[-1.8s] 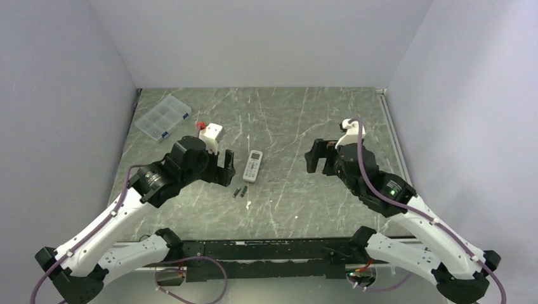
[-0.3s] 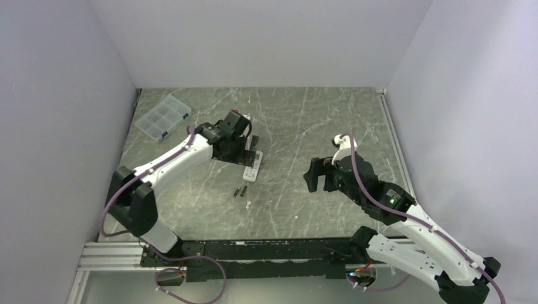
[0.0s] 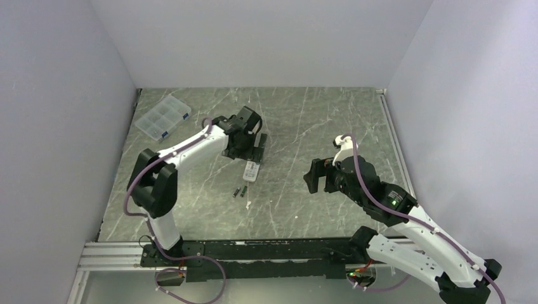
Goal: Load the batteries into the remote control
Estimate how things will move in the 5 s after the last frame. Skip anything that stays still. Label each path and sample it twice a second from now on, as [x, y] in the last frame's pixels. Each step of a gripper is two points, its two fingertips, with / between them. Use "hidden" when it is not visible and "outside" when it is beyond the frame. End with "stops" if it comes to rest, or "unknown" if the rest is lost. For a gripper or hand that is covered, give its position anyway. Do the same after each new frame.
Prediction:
white remote control: [253, 165] [253, 165] [253, 165] [253, 165] [253, 165] [255, 163] [262, 164] stops
robot's left gripper: [235, 158]/[258, 163] [242, 157]/[264, 161] [243, 158]/[262, 163] [244, 160]/[262, 164] [249, 163]/[259, 165] [253, 159]/[264, 161] [260, 162]/[270, 161] [262, 163]/[271, 159] stops
robot's right gripper: [305, 176]/[330, 170] [306, 177]/[331, 171] [307, 179]/[332, 173] [307, 179]/[332, 174] [307, 180]/[331, 174] [305, 181]/[329, 176] [293, 185]/[314, 180] [278, 185]/[298, 180] [266, 179]/[283, 175] [265, 175]/[275, 173] [266, 174]/[271, 173]

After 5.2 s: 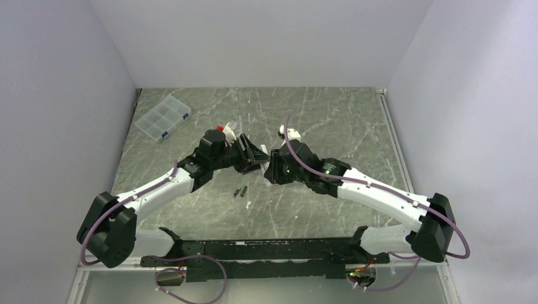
white remote control: [266, 165] [276, 160] [281, 162] [276, 164] [270, 166] [267, 165] [266, 165] [267, 165] [268, 166] [268, 169] [266, 172]
robot's left gripper: [264, 165]/[271, 158] [259, 166]/[271, 155] [251, 159]/[263, 147] [252, 163]/[263, 151] [253, 163]/[263, 151] [252, 166]/[262, 154] [253, 165]/[263, 155] [258, 156]/[259, 155] [261, 158]/[262, 155] [259, 159]/[261, 157] [258, 163]/[260, 161]
robot's right gripper: [266, 174]/[271, 173] [278, 173]/[283, 171] [289, 175]/[294, 171] [281, 174]/[286, 169] [271, 173]/[276, 169] [277, 166]/[278, 165] [276, 167]/[277, 165] [275, 168]/[276, 165] [277, 172]/[281, 165] [278, 184]/[288, 167] [281, 183]/[299, 161]

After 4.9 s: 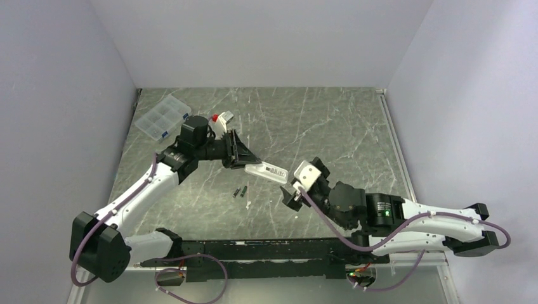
robot's left gripper: [258, 163]/[260, 161] [254, 168]/[256, 167] [251, 168]/[253, 167] [248, 167]/[250, 166] stops
robot's right gripper: [281, 185]/[298, 163] [287, 166]/[307, 157] [279, 175]/[292, 172] [271, 175]/[280, 175] [268, 175]/[276, 176] [268, 173]/[277, 174] [269, 173]/[278, 174] [269, 172]/[277, 173] [268, 169]/[275, 170] [273, 172]/[280, 173] [270, 172]/[279, 174]

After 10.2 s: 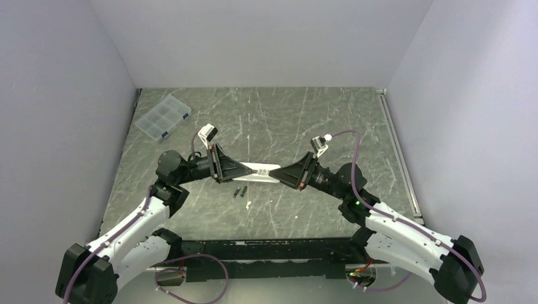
robot's right gripper: [269, 173]/[269, 174] [273, 174]/[274, 176] [281, 172]/[286, 173] [272, 171]/[278, 172] [267, 170]/[272, 172] [264, 172]/[271, 174] [264, 173]/[271, 175] [260, 174]/[268, 176] [258, 173]/[265, 175] [265, 172]/[272, 174] [262, 173]/[271, 175]

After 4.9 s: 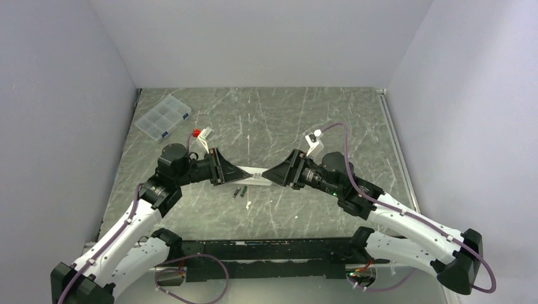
white battery cover: [262, 176] [262, 176] [262, 176] [262, 174] [263, 175] [263, 175] [263, 175] [264, 177] [266, 178] hidden [297, 205]
robot's right gripper: [263, 174]/[272, 176] [259, 174]/[268, 176] [257, 173]/[267, 175] [259, 172]/[268, 173] [262, 174]/[269, 174] [262, 174]/[269, 174] [264, 174]/[270, 173] [266, 174]/[271, 173] [269, 178]/[276, 179] [274, 178]/[283, 180] [280, 184]/[292, 185]

